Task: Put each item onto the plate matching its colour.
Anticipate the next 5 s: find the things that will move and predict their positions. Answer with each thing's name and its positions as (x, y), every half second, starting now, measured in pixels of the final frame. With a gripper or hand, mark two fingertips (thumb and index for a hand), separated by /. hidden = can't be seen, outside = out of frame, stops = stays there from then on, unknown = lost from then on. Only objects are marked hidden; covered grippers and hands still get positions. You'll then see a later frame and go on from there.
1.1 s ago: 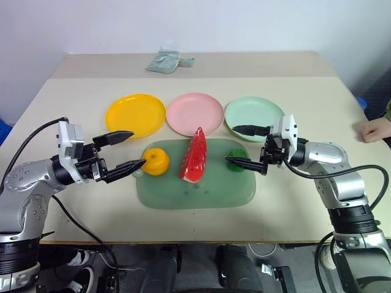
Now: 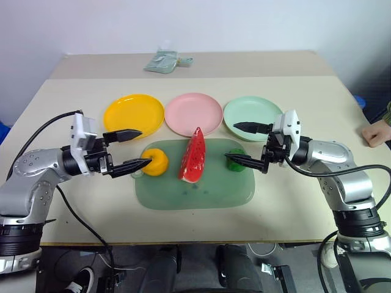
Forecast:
orange fruit: (155, 161) (154, 160) (149, 149) (128, 85) (132, 95) (136, 106) (139, 114) hidden (140, 114) stops
left gripper: (152, 159)/(143, 132) (167, 169)/(156, 146) (160, 161)/(146, 142) (145, 92)/(121, 84) (149, 88)/(123, 78) (152, 83)/(126, 72) (160, 84)/(134, 72) (186, 106)/(162, 94) (202, 126)/(178, 115) (209, 129)/(186, 117) (209, 146)/(189, 130)
right gripper: (224, 154)/(233, 125) (225, 159)/(236, 130) (227, 157)/(238, 128) (219, 146)/(231, 116) (219, 140)/(233, 111) (220, 133)/(236, 106) (223, 128)/(241, 102) (235, 127)/(255, 101) (242, 128)/(264, 103) (241, 129)/(262, 104) (240, 131)/(259, 108)
human hand: (365, 136)/(371, 145) (369, 140)/(378, 149) (374, 151)/(386, 161) (373, 151)/(385, 162) outside outside outside outside outside outside outside

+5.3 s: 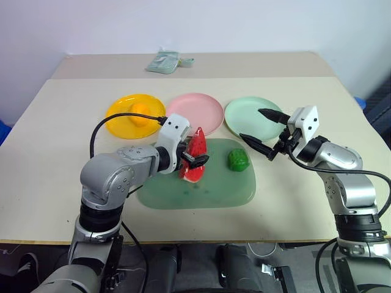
red watermelon slice: (194, 156) (194, 156) (195, 156) (193, 138) (196, 97) (200, 102) stops
bumpy green fruit: (238, 160) (238, 160) (238, 160) (238, 160) (238, 160) (238, 160) (238, 160) (238, 160) (237, 144) (245, 113) (240, 121)
left gripper: (209, 156)/(191, 138) (207, 158)/(191, 142) (202, 154)/(193, 146) (198, 136)/(190, 129) (200, 96)/(191, 92) (210, 100)/(189, 95) (203, 118)/(188, 96) (179, 167)/(174, 137) (180, 164)/(175, 134) (185, 153)/(175, 126) (186, 152)/(175, 125)
right gripper: (239, 133)/(257, 110) (236, 132)/(255, 107) (235, 131)/(254, 107) (233, 130)/(252, 105) (229, 126)/(248, 101) (230, 130)/(249, 106) (227, 153)/(241, 127) (224, 167)/(235, 143) (227, 153)/(239, 134) (233, 117)/(251, 106) (230, 111)/(251, 93)

